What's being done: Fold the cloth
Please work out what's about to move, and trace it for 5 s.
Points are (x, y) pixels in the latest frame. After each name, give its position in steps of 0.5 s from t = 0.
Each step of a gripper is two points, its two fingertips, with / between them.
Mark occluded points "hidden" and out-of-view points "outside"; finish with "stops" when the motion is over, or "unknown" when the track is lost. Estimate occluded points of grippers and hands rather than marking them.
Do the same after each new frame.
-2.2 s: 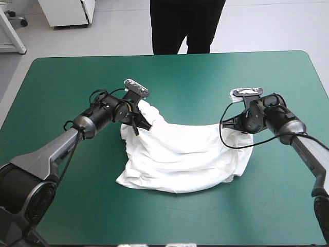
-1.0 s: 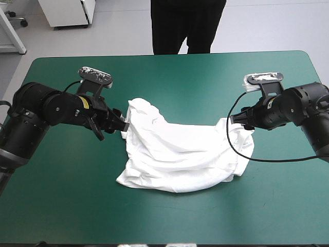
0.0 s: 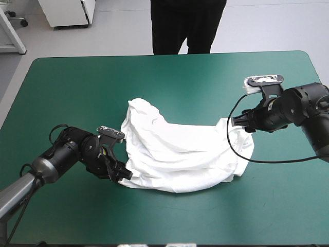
white T-shirt: (182, 152) (182, 152) (182, 152) (182, 152) (182, 152) (183, 151) (184, 132) (177, 102) (157, 73) (172, 103) (187, 134)
left gripper: (105, 173)/(121, 181) (114, 176)/(124, 181) (122, 179)/(127, 181) (126, 180)/(128, 181) (126, 180)/(128, 181) (126, 180)/(128, 181) (118, 134)/(120, 136) (109, 86)/(112, 88) outside outside (113, 69)/(115, 72)
right gripper: (247, 129)/(269, 128) (247, 134)/(269, 132) (247, 138)/(268, 137) (245, 146)/(266, 144) (245, 146)/(263, 146) (246, 147)/(256, 148) (253, 122)/(256, 122) (259, 95)/(262, 95) outside outside (265, 85)/(268, 85)

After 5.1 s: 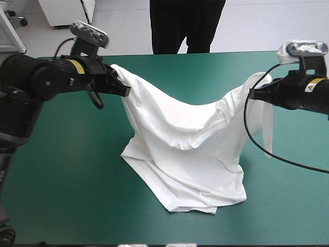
left gripper: (113, 69)/(115, 72) (121, 85)/(123, 87) (122, 92)/(125, 93) (114, 90)/(130, 95) (91, 83)/(108, 87) (75, 93)/(97, 98) (103, 132)/(119, 140) (110, 144)/(127, 154) (122, 153)/(129, 157) (126, 155)/(129, 157) (126, 155)/(129, 157)
right gripper: (265, 85)/(268, 85) (249, 91)/(252, 91) (244, 94)/(248, 94) (238, 100)/(256, 99) (250, 102)/(269, 102) (256, 108)/(278, 107) (256, 112)/(278, 111) (258, 112)/(280, 112) (245, 128)/(267, 127) (236, 168)/(258, 167) (235, 191)/(257, 192)

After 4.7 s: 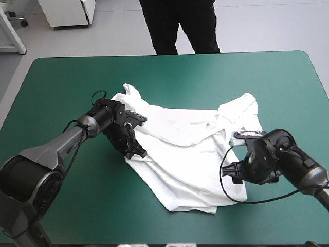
white T-shirt: (188, 146) (188, 146) (188, 146) (187, 143) (186, 118) (183, 97) (155, 91) (167, 59) (181, 43) (183, 76) (185, 108)
left gripper: (126, 155)/(129, 157) (126, 155)/(129, 157) (126, 155)/(129, 157) (120, 144)/(123, 146) (106, 86)/(109, 88) (35, 8)/(39, 8) outside outside outside (126, 101)/(129, 102) (122, 140)/(125, 142)
right gripper: (235, 183)/(257, 183) (236, 195)/(256, 196) (238, 198)/(241, 199) (240, 173)/(243, 173) (255, 113)/(258, 113) (286, 30)/(289, 28) outside outside outside (231, 104)/(234, 103) (239, 145)/(242, 145)

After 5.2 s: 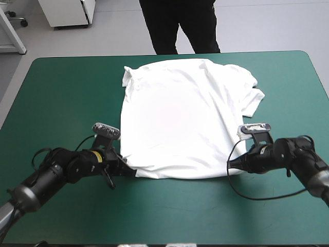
white T-shirt: (186, 118) (188, 141) (188, 151) (188, 155) stops
left gripper: (120, 161)/(123, 163) (114, 193)/(116, 195) (103, 201)/(112, 207) (94, 190)/(116, 202) (87, 163)/(112, 175) (94, 159)/(116, 170) (99, 192)/(117, 201) (100, 213)/(114, 220) (103, 217)/(112, 221) (106, 220)/(111, 222) (107, 221)/(110, 223)
right gripper: (244, 167)/(247, 167) (254, 197)/(257, 197) (257, 210)/(268, 209) (261, 197)/(286, 195) (269, 175)/(297, 173) (273, 171)/(301, 169) (272, 172)/(300, 170) (267, 182)/(294, 181) (260, 198)/(285, 197) (252, 214)/(276, 214) (253, 222)/(264, 222)

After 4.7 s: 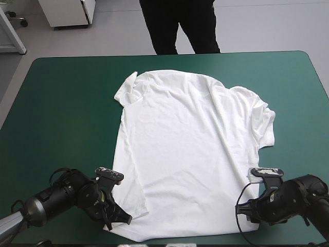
white T-shirt: (188, 155) (188, 155) (189, 152) (190, 122) (192, 101) (184, 84) (169, 69) (191, 88) (191, 78) (191, 69) (192, 90)
left gripper: (107, 221)/(110, 223) (107, 221)/(110, 223) (117, 198)/(120, 200) (116, 130)/(119, 132) (98, 43)/(101, 46) (90, 0)/(94, 0) outside (121, 1)/(125, 1) (130, 16)/(133, 17) (138, 32)/(141, 34) (137, 88)/(139, 90)
right gripper: (249, 221)/(272, 220) (255, 223)/(259, 223) (249, 206)/(253, 206) (259, 148)/(262, 148) (279, 68)/(283, 66) (293, 0)/(297, 0) outside (258, 2)/(261, 2) (251, 29)/(254, 29) (244, 56)/(248, 56) (248, 102)/(251, 102)

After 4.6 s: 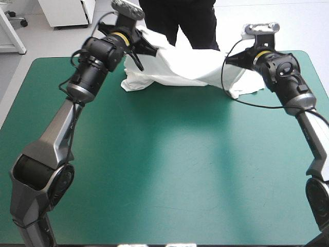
white T-shirt: (191, 68) (192, 93) (192, 117) (193, 135) (192, 139) (191, 142) stops
left gripper: (139, 33)/(141, 35) (136, 95)/(139, 97) (134, 156)/(137, 158) (129, 197)/(133, 200) (119, 190)/(131, 198) (100, 150)/(126, 164) (78, 118)/(109, 125) (91, 114)/(111, 119) (105, 105)/(122, 110) (111, 118)/(128, 123) (118, 122)/(127, 126)
right gripper: (244, 59)/(247, 59) (248, 108)/(251, 108) (253, 156)/(256, 156) (256, 191)/(261, 191) (256, 195)/(270, 195) (263, 175)/(289, 174) (275, 157)/(303, 156) (273, 157)/(300, 156) (267, 152)/(293, 151) (267, 152)/(293, 151) (255, 147)/(278, 147)

